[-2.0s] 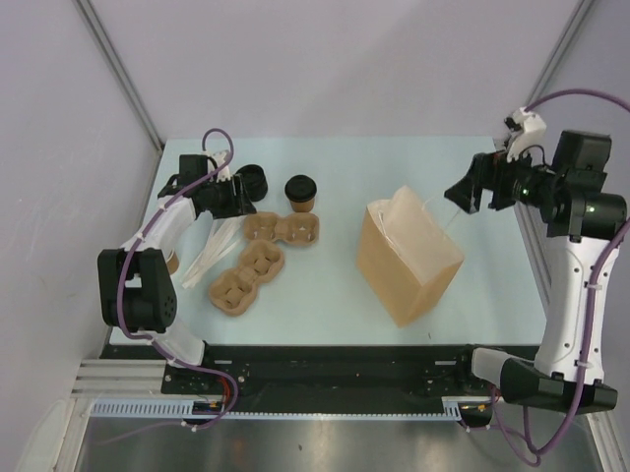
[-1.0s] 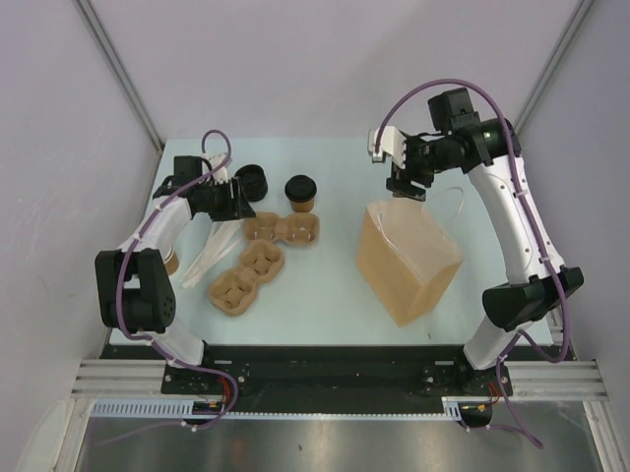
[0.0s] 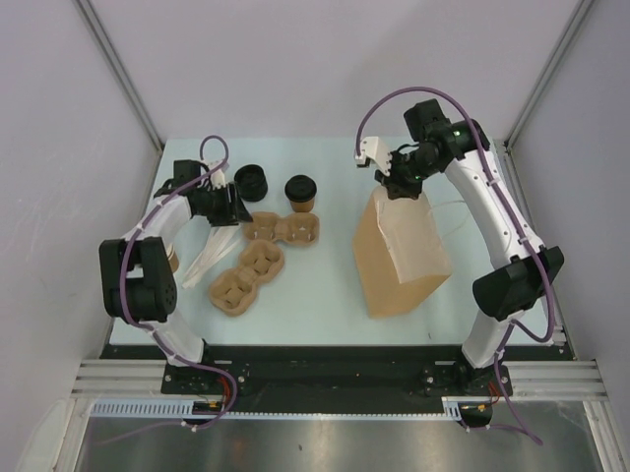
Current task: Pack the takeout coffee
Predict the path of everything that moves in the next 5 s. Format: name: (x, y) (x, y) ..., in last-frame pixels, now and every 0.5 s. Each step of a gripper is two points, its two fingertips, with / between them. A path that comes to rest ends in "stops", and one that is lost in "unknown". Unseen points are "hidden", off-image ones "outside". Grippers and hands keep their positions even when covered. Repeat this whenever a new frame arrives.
brown paper bag with white handles: (401, 254) (397, 257) (394, 259) (394, 259) (394, 259) (394, 259) (394, 259) (393, 258) (385, 254) (377, 250) (371, 248)
brown pulp two-cup carrier: (282, 228) (282, 228) (280, 226) (277, 220) (266, 181) (263, 156) (275, 144) (307, 141) (330, 178) (353, 214) (370, 245)
brown coffee cup with black lid: (300, 193) (300, 193) (300, 193) (300, 193) (308, 182) (313, 173) (317, 171) (321, 174) stops
robot's left gripper: (238, 223)/(252, 220) (240, 229)/(251, 226) (244, 230)/(251, 228) (248, 227)/(248, 227) (232, 178)/(232, 178) (215, 139)/(215, 139) (230, 138)/(230, 138) (257, 128)/(257, 128) (327, 166)/(327, 166) (349, 206)/(349, 206) (363, 239)/(363, 239)
robot's right gripper: (390, 197)/(390, 197) (387, 203)/(388, 199) (386, 205)/(392, 188) (399, 202)/(408, 182) (401, 201)/(410, 181) (399, 201)/(407, 183) (395, 199)/(404, 180) (399, 200)/(404, 191) (398, 197)/(398, 197) (394, 198)/(394, 198) (388, 206)/(388, 206)

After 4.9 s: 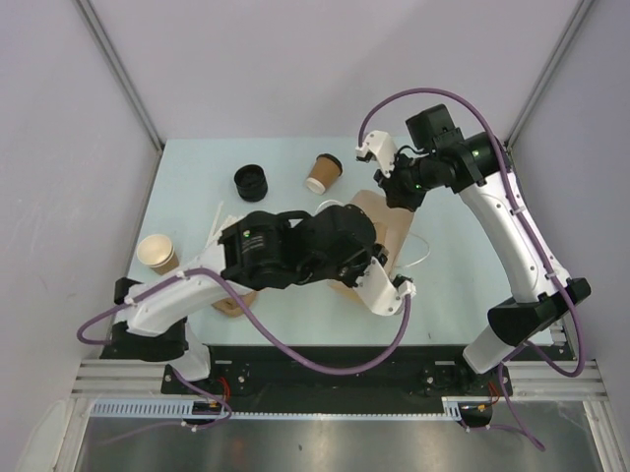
brown paper bag with white handles: (371, 247) (373, 253) (374, 262) (374, 266) (373, 269) stops
brown pulp two-cup carrier: (370, 243) (371, 253) (373, 266) (372, 270) (371, 273) (370, 275) (370, 276) (370, 277) stops
robot's left gripper: (361, 235)/(361, 235) (376, 237)/(375, 238) (375, 239)/(375, 240) (377, 244)/(376, 246) (371, 255)/(371, 255) (375, 241)/(371, 249) (378, 230)/(371, 246) (380, 237)/(373, 252) (381, 245)/(381, 245) (380, 232)/(371, 253) (388, 233)/(378, 253)
robot's right gripper: (389, 205)/(389, 205) (388, 211)/(388, 211) (392, 213)/(392, 213) stops

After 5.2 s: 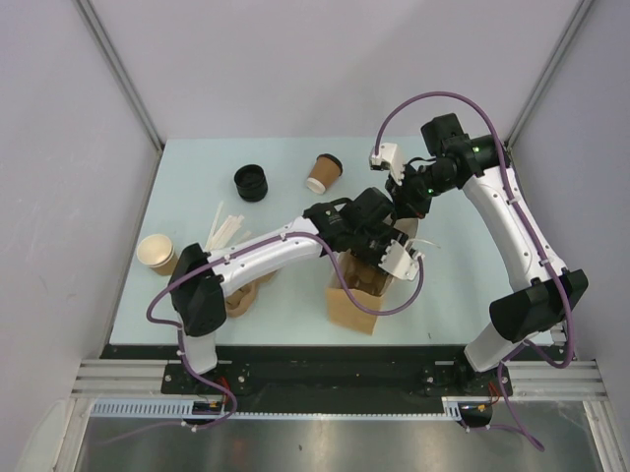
brown paper bag with white handles: (369, 271) (371, 268) (373, 263) (372, 263) (373, 262) (373, 262) (353, 274) (359, 281) (374, 276) (372, 274) (374, 268)
brown pulp two-cup carrier: (365, 279) (368, 273) (370, 269) (369, 270) (369, 269) (370, 269) hidden hidden (375, 290) (372, 289) hidden
robot's left gripper: (387, 238)/(379, 254) (385, 234)/(385, 234) (382, 241)/(382, 241) (378, 248)/(378, 248) (380, 245)/(377, 252) (386, 223)/(378, 247) (374, 219)/(366, 250) (377, 214)/(370, 247) (379, 224)/(367, 257) (379, 227)/(366, 259) (390, 233)/(372, 263)
robot's right gripper: (392, 217)/(392, 217) (393, 213)/(393, 213) (392, 207)/(392, 207) (391, 203)/(391, 203) (391, 201)/(391, 201) (391, 204)/(391, 204) (395, 205)/(395, 205) (389, 209)/(389, 209) stops

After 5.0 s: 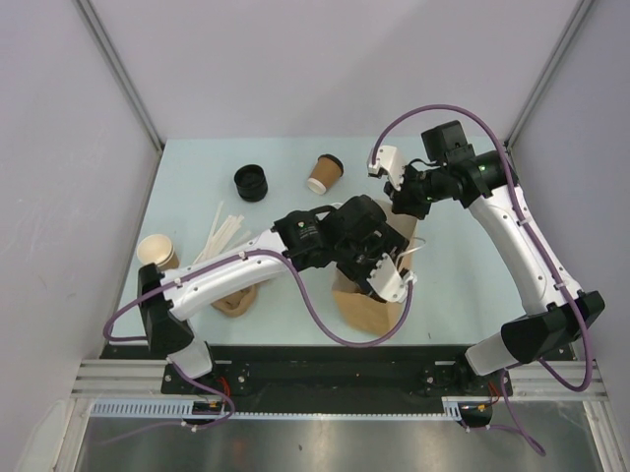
brown paper bag with white handles: (373, 268) (378, 269) (386, 264) (393, 258) (399, 251) stops
brown pulp two-cup carrier: hidden hidden (385, 274) (389, 268) (394, 263) stops
brown coffee cup with black lid: (325, 173) (325, 173) (325, 173) (325, 173) (325, 173) (325, 173) (326, 173) (321, 135) (289, 131) (303, 163) (317, 185)
robot's left gripper: (389, 234)/(370, 264) (385, 216)/(370, 252) (317, 101)/(343, 142) (307, 145)/(333, 160) (309, 158)/(333, 172) (312, 172)/(334, 185) (314, 176)/(332, 186) (309, 127)/(328, 138) (277, 127)/(298, 157) (293, 150)/(310, 185) (310, 171)/(322, 207)
robot's right gripper: (394, 210)/(394, 210) (396, 211)/(396, 211) (410, 205)/(410, 205) (418, 198)/(424, 189) (411, 204)/(431, 177) (410, 194)/(432, 168) (412, 184)/(435, 157) (415, 167)/(442, 140) (416, 143)/(439, 114) (358, 176)/(370, 129) (338, 216)/(345, 163)

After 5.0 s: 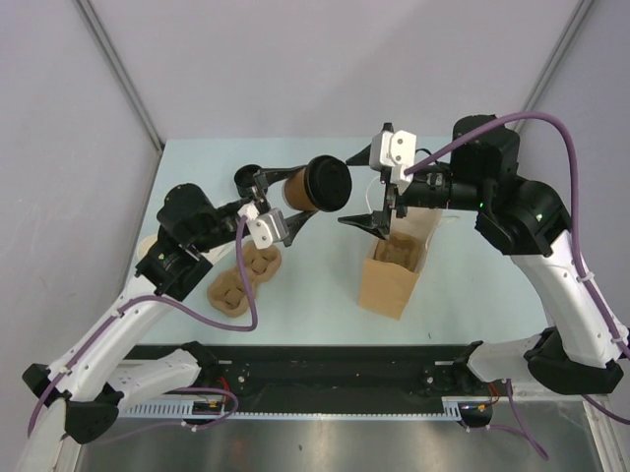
brown coffee cup with black lid: (317, 185) (320, 190) (322, 194) (324, 197) (323, 201) (330, 182) (318, 198) (304, 220) (299, 236) stops
robot's left gripper: (309, 170)/(322, 205) (314, 176)/(325, 211) (315, 178)/(326, 214) (317, 181)/(327, 217) (311, 181)/(325, 225) (243, 179)/(271, 215) (201, 174)/(236, 189) (186, 175)/(220, 179) (191, 174)/(223, 176) (193, 168)/(224, 171) (227, 155)/(255, 165)
robot's right gripper: (339, 216)/(346, 163) (338, 213)/(347, 159) (337, 214)/(344, 161) (335, 218)/(339, 171) (333, 217)/(335, 177) (343, 195)/(350, 157) (290, 216)/(294, 187) (290, 234)/(296, 210) (295, 244)/(303, 222) (292, 246)/(302, 217) (286, 172)/(301, 138)

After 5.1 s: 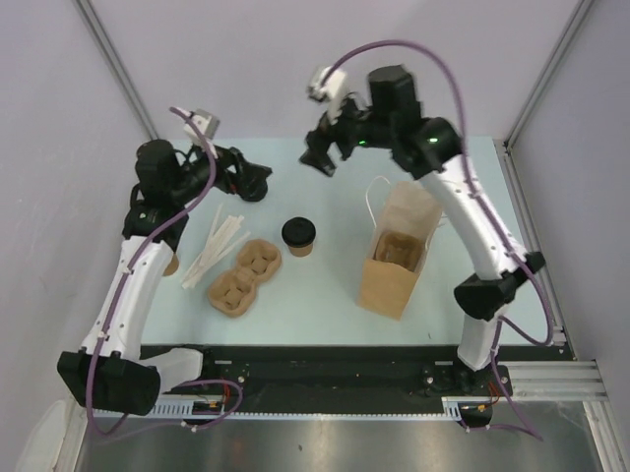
brown paper bag with white handles: (400, 251) (400, 251) (400, 251) (400, 251) (400, 251) (392, 255) stops
brown pulp two-cup carrier: (394, 263) (394, 263) (394, 263) (394, 263) (394, 263) (385, 266) stops
robot's left gripper: (243, 155)/(269, 168) (285, 166)/(306, 184) (279, 172)/(302, 190) (272, 173)/(297, 189) (268, 181)/(292, 194) (259, 184)/(282, 202) (275, 201)/(294, 224) (287, 210)/(303, 234) (291, 214)/(306, 237) stops
robot's right gripper: (302, 158)/(320, 123) (418, 160)/(440, 136) (410, 184)/(421, 164) (414, 180)/(426, 159) (417, 196)/(422, 189) (399, 198)/(399, 198) (392, 202)/(392, 202) stops

